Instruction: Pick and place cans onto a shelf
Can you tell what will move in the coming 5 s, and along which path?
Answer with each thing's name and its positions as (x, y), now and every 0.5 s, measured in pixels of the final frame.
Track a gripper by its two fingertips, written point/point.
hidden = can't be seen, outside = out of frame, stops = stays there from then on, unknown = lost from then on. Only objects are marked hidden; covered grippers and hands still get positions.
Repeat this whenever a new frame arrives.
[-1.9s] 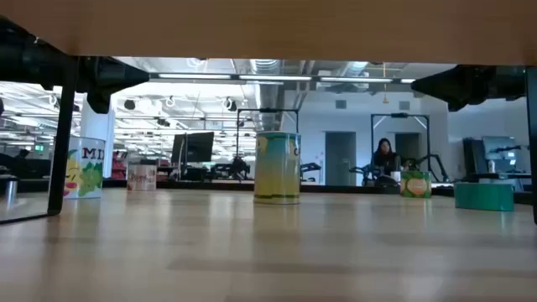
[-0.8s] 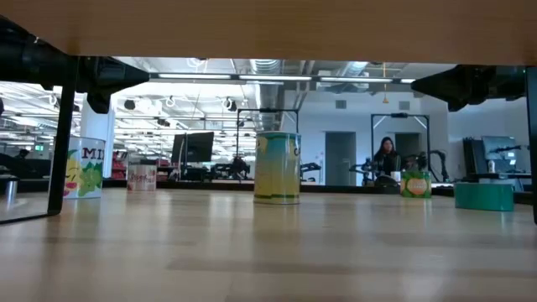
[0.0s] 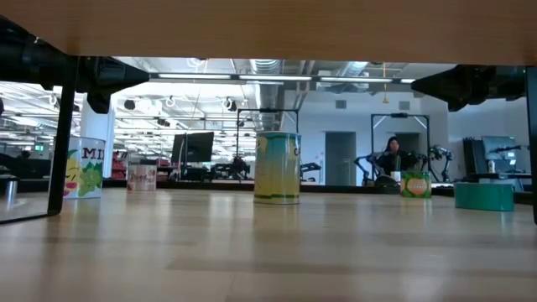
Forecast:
left gripper: (149, 76)/(149, 78) (149, 73)/(149, 74) (149, 63)/(149, 65) (158, 88)/(158, 89) (156, 123)/(158, 124) (148, 150)/(150, 151) (141, 163)/(144, 164) (138, 173)/(142, 173) outside outside outside

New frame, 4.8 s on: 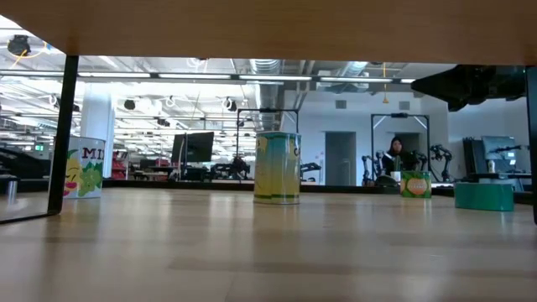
right gripper: (412, 85)/(411, 86) (412, 85)/(411, 86) (412, 85)/(411, 86) (412, 85)/(411, 86) (412, 85)/(411, 86) (412, 82)/(411, 83) (413, 60)/(413, 61) (410, 48)/(409, 49) (395, 35)/(394, 38) (369, 29)/(368, 33) outside

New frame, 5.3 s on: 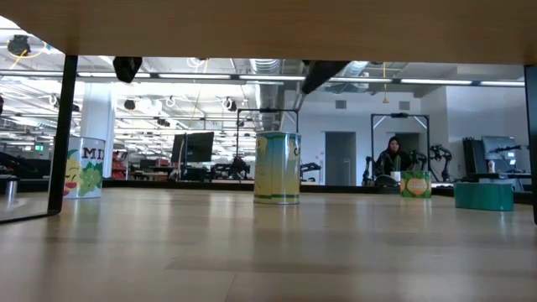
tall yellow and blue can: (277, 168) (278, 168) (273, 149) (275, 99) hidden hidden hidden hidden hidden hidden hidden
right gripper: (305, 91)/(304, 93) (281, 134)/(279, 141) (277, 117)/(276, 125) (279, 62)/(278, 75) outside outside outside outside outside outside outside

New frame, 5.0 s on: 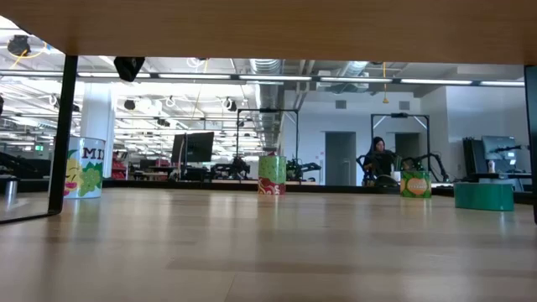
left gripper: (167, 37)/(169, 39) (167, 37)/(169, 39) (167, 37)/(169, 39) (167, 37)/(169, 39) (167, 37)/(169, 39) (167, 37)/(169, 40) (168, 40)/(169, 42) (168, 40)/(170, 43) (169, 42)/(170, 44) (173, 57)/(175, 59) (171, 77)/(172, 79)

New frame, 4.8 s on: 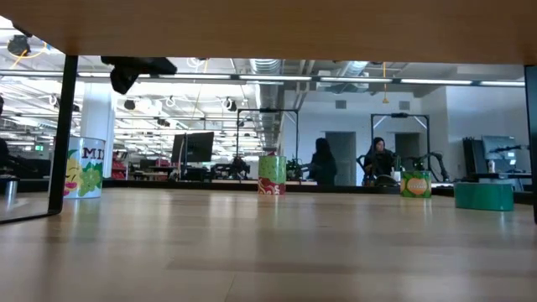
short teal can: (484, 196) (484, 196) (484, 196) (484, 196) (484, 196) (478, 184) (470, 170) (451, 131) hidden hidden hidden
left gripper: (175, 69)/(176, 70) (164, 90)/(165, 91) (161, 98)/(162, 99) (173, 92)/(174, 94) (179, 88)/(179, 90) (178, 86)/(179, 88) (178, 84)/(178, 86) stops
right gripper: outside (331, 65)/(329, 68) (368, 74)/(365, 77) (429, 114)/(426, 116) (473, 157)/(464, 158) (476, 158)/(466, 161) (472, 151)/(461, 154) (456, 115)/(445, 121) outside outside outside

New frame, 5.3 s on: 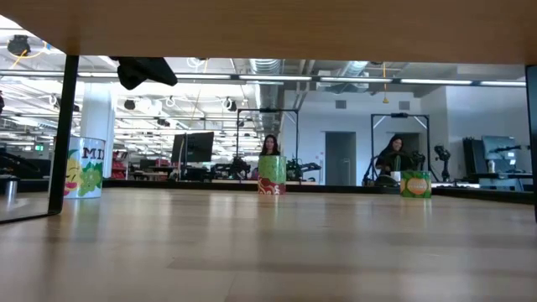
left gripper: (175, 82)/(175, 84) (175, 82)/(175, 84) (175, 81)/(175, 83) (175, 80)/(175, 81) (174, 80)/(175, 81) (169, 84)/(170, 86) (170, 84)/(171, 86) (173, 81)/(174, 82) (185, 61)/(186, 63) (197, 52)/(198, 54) (203, 60)/(204, 63)

